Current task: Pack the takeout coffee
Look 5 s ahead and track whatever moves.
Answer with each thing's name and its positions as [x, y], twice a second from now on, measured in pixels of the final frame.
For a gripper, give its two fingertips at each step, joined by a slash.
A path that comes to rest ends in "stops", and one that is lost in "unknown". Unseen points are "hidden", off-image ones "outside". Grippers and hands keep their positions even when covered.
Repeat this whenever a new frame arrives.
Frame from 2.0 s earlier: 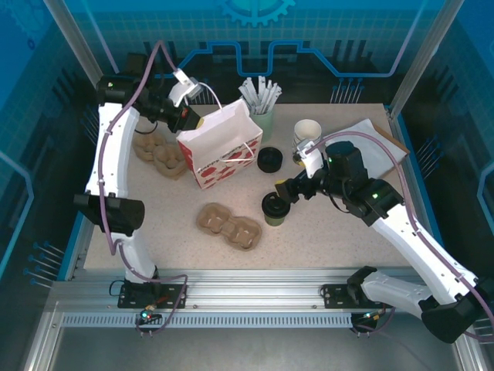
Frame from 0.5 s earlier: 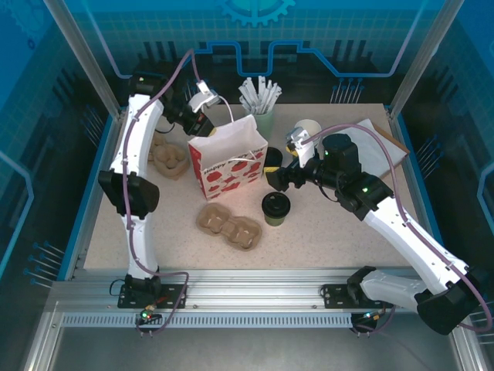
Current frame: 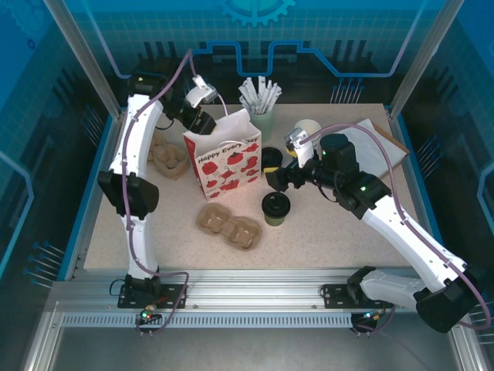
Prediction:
robot's left gripper: [206, 121]/[215, 129] [182, 98]/[199, 107] [196, 157]/[209, 174] [219, 205]/[221, 223] [231, 223]/[228, 236] [232, 222]/[228, 233] [232, 221]/[228, 233] [228, 221]/[226, 230] [223, 218]/[223, 228] [219, 218]/[222, 230] [220, 215]/[223, 227]
robot's right gripper: [267, 170]/[287, 151] [266, 168]/[287, 149] [268, 179]/[288, 161] [274, 189]/[295, 172] [279, 195]/[300, 178] stops

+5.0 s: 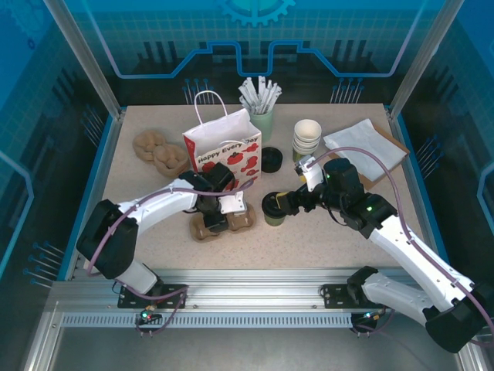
brown pulp cup carrier: [223, 222] [223, 222] [223, 221] [223, 221] [223, 220] [222, 220] [224, 192] [227, 147] [229, 110] [221, 101] [216, 96]
robot's left gripper: [220, 215]/[223, 227] [220, 216]/[223, 228] [220, 217]/[224, 228] [221, 216]/[224, 227] [221, 216]/[225, 227] [222, 217]/[224, 224] [221, 216]/[223, 222] [238, 163]/[241, 172] [216, 105]/[221, 112] [210, 96]/[216, 102] [211, 98]/[216, 104]
robot's right gripper: [279, 195]/[301, 179] [279, 195]/[301, 179] [280, 199]/[301, 183] [280, 199]/[301, 183] [280, 199]/[301, 183] [280, 199]/[301, 183] [280, 193]/[302, 178] [286, 156]/[311, 148] [276, 142]/[300, 135] [252, 121]/[267, 118] [248, 125]/[255, 124]

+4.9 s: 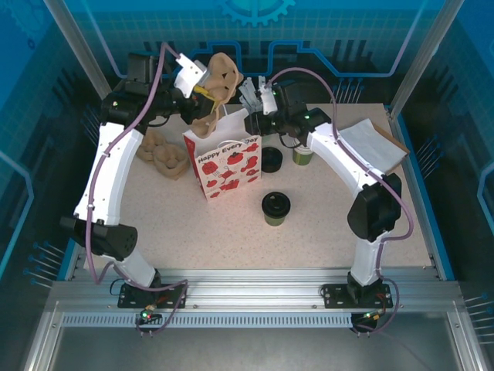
brown pulp cup carrier: [215, 94] [220, 103] [223, 111] [222, 118] [219, 124] [221, 131] [221, 134] [221, 136] [222, 138] [222, 139] [223, 143]
robot's left gripper: [209, 96]/[215, 102] [215, 104]/[219, 109] [218, 112]/[222, 116] [218, 118]/[221, 123] [216, 125]/[219, 130] [216, 132]/[219, 137] [217, 136]/[220, 140] [217, 137]/[220, 142] [217, 139]/[219, 143] [219, 143]/[222, 148] [220, 146]/[224, 151]

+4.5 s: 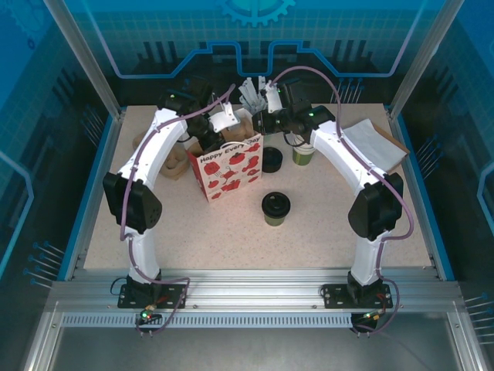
brown pulp cup carrier: [222, 139] [223, 143] [223, 146] [223, 149] hidden hidden hidden hidden hidden hidden hidden
robot's left gripper: [219, 143]/[222, 148] [221, 146]/[224, 151] [222, 149]/[225, 155] [222, 154]/[226, 160] [224, 162]/[228, 168] [224, 165]/[229, 172] [226, 165]/[231, 172] [224, 164]/[230, 172] [224, 165]/[230, 173] [224, 170]/[230, 178] [224, 174]/[232, 183]
robot's right gripper: [254, 123]/[258, 122] [253, 121]/[264, 119] [268, 129]/[283, 127] [271, 138]/[286, 135] [273, 141]/[288, 139] [274, 144]/[289, 142] stops

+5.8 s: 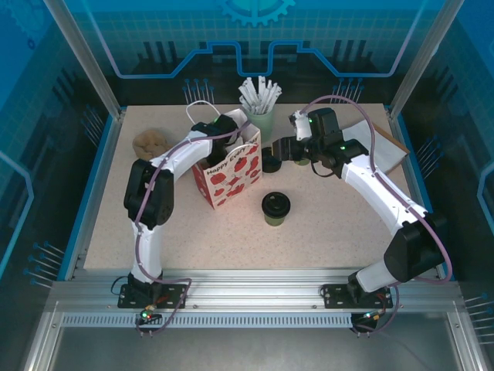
green coffee cup with black lid: [276, 209] [276, 209] [276, 209] [276, 209] [276, 209] [275, 209] [273, 209] [266, 214] [255, 223] stops
robot's left gripper: [223, 169]/[235, 182] [223, 153]/[236, 167] [222, 135]/[236, 150] [214, 100]/[232, 114] [251, 156]/[267, 170] [245, 165]/[261, 179] [243, 165]/[259, 178] [239, 172]/[256, 184] [233, 193]/[250, 208] [242, 202]/[257, 222] [249, 206]/[263, 226]
robot's right gripper: [275, 148]/[289, 145] [275, 147]/[290, 145] [276, 146]/[291, 144] [278, 147]/[294, 144] [285, 189]/[300, 186] [280, 198]/[292, 197] [280, 199]/[287, 199] [271, 205]/[277, 205] [262, 209]/[272, 209] [299, 180]/[315, 181] [304, 184]/[321, 186]

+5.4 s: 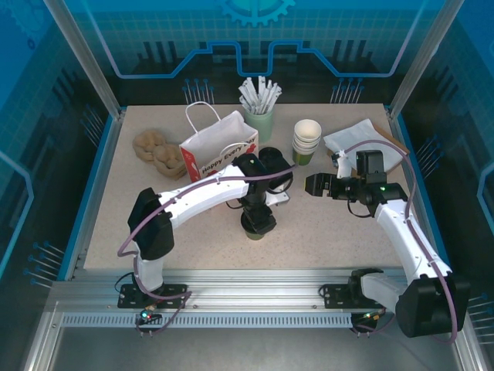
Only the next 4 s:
green coffee cup with black lid: [255, 223] [255, 223] [255, 223] [255, 223] [255, 223] [255, 223] [249, 186] [243, 149] [237, 112]
robot's left gripper: [250, 209]/[262, 229] [250, 210]/[261, 229] [250, 210]/[261, 229] [250, 210]/[261, 229] [250, 210]/[261, 229] [250, 211]/[259, 229] [247, 211]/[256, 228] [248, 158]/[260, 177] [214, 106]/[232, 121]
robot's right gripper: [305, 183]/[322, 186] [304, 186]/[321, 188] [304, 186]/[320, 188] [304, 186]/[320, 188] [303, 187]/[319, 189] [303, 187]/[319, 189] [304, 187]/[319, 189] [306, 173]/[323, 173] [300, 174]/[318, 174]

